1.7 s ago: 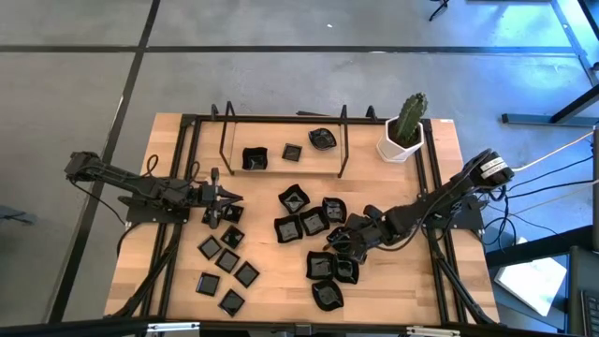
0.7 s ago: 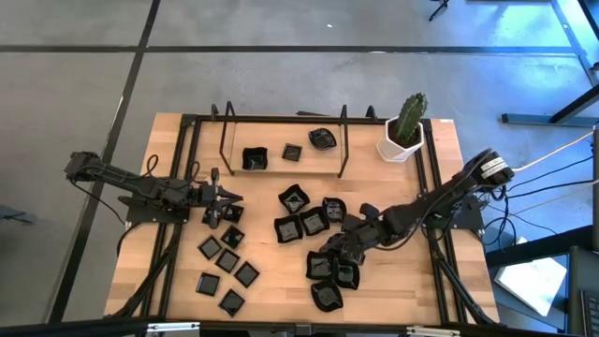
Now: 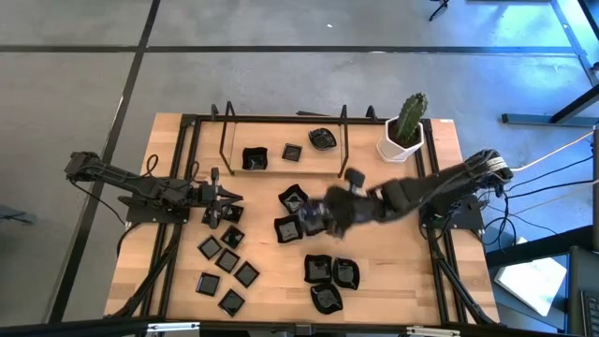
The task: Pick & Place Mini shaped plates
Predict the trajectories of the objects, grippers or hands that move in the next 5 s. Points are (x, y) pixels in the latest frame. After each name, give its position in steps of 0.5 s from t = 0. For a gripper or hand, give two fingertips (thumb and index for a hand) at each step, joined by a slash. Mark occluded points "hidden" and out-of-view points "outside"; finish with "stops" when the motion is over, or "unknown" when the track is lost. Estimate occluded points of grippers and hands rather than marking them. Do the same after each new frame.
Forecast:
black leaf-shaped dish: (313, 215) (307, 175) (302, 135) (307, 125) (315, 132) (319, 134) stops
robot's right gripper: (324, 199)/(324, 199) (320, 130)/(320, 130) (311, 119)/(311, 119) (312, 112)/(312, 112) (323, 130)/(323, 130) (330, 126)/(330, 126) (331, 135)/(333, 134) (328, 132)/(333, 129) (326, 134)/(331, 131) (284, 124)/(287, 120) (296, 149)/(296, 149)

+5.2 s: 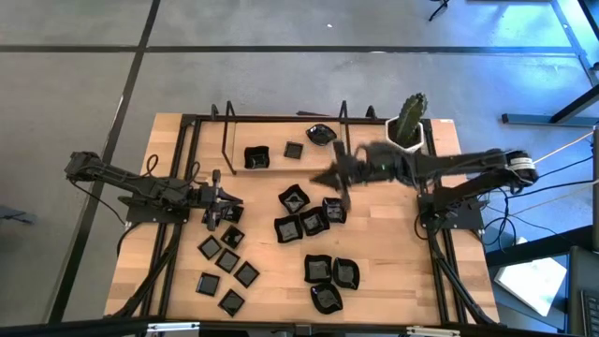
robot's left gripper: (243, 202)/(243, 202) (243, 202)/(243, 203) (243, 202)/(243, 202) (243, 202)/(243, 202) (243, 202)/(243, 202) (243, 190)/(243, 190) (285, 163)/(285, 163) (316, 143)/(316, 145) (324, 135)/(322, 146) (321, 132)/(318, 143) (320, 137)/(317, 148)
robot's right gripper: (310, 177)/(310, 177) (327, 200)/(327, 200) (322, 212)/(322, 212) (316, 210)/(316, 210) (316, 208)/(315, 208) (323, 206)/(323, 205) (330, 202)/(330, 202) (367, 192)/(367, 191) (369, 178)/(369, 177) stops

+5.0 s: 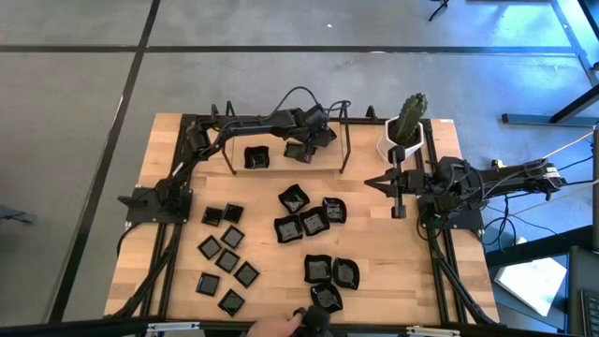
black leaf-shaped dish: (321, 135) (321, 135) (321, 136) (320, 142) (319, 149) (318, 150) stops
black leaf-shaped dish: (321, 136) (321, 136) (321, 137) (320, 143) (319, 149) (318, 151) stops
robot's left gripper: (320, 137)/(317, 148) (320, 140)/(317, 146) (317, 145)/(317, 145) (317, 158)/(317, 158) (313, 164)/(313, 164) (310, 165)/(310, 166) (314, 160)/(310, 164) (312, 147)/(307, 154) (280, 140)/(278, 146) (289, 155)/(288, 160) (289, 152)/(286, 162)

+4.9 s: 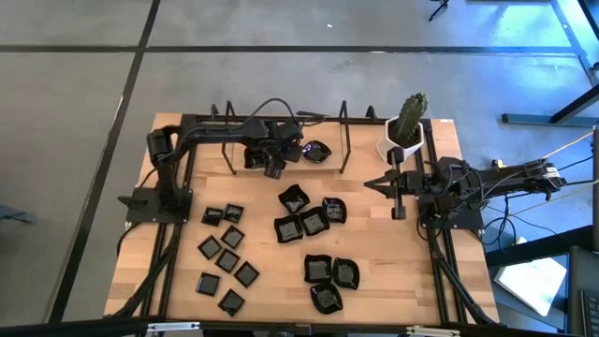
small black square dish: (289, 151) hidden hidden (287, 146) (285, 138) stops
human hand: outside outside outside (243, 331)/(226, 335) (248, 326)/(234, 326) (250, 323)/(236, 323) (250, 324)/(235, 327) outside outside outside outside
robot's left gripper: (289, 154)/(286, 163) (290, 152)/(286, 161) (290, 150)/(288, 158) (287, 152)/(287, 152) (284, 140)/(284, 141) (282, 140)/(282, 141) (283, 140)/(282, 146) (272, 135)/(272, 143) (242, 185)/(242, 185) (238, 193)/(238, 193) (243, 198)/(243, 198)
robot's right gripper: (368, 183)/(368, 182) (368, 184)/(368, 183) (368, 183)/(368, 182) (368, 183)/(368, 182) (368, 183)/(368, 182) (368, 183)/(368, 182) (368, 183)/(368, 182) (368, 183)/(368, 182) (371, 190)/(370, 189) (365, 194)/(364, 193) (341, 202)/(341, 201)

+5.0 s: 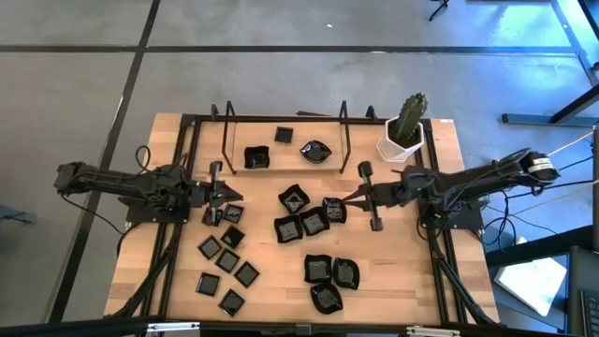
robot's left gripper: (243, 198)/(243, 198) (236, 184)/(236, 184) (225, 170)/(225, 170) (235, 178)/(235, 178) (235, 180)/(235, 180) stops
robot's right gripper: (341, 202)/(341, 201) (335, 205)/(334, 204) (335, 208)/(335, 207) (334, 211)/(334, 211) (332, 208)/(332, 208) (329, 212)/(329, 211) (309, 214)/(308, 213) (290, 238)/(286, 226) (292, 243)/(287, 230) (292, 251)/(287, 238) (289, 250)/(284, 237)

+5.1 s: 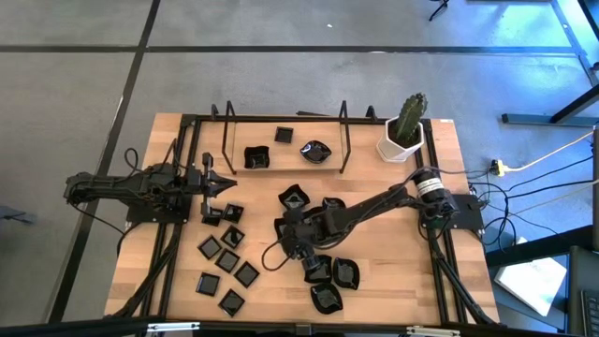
black wavy square dish: (288, 228) (286, 229) (284, 230) (281, 229) (271, 223) (261, 195) (259, 157) stops
robot's right gripper: (289, 250)/(284, 238) (288, 251)/(284, 239) (284, 246)/(282, 243) (279, 244)/(279, 244) (274, 242)/(273, 242) (257, 207)/(257, 207) (256, 164)/(256, 164) (253, 163)/(253, 163) (250, 161)/(250, 161) stops

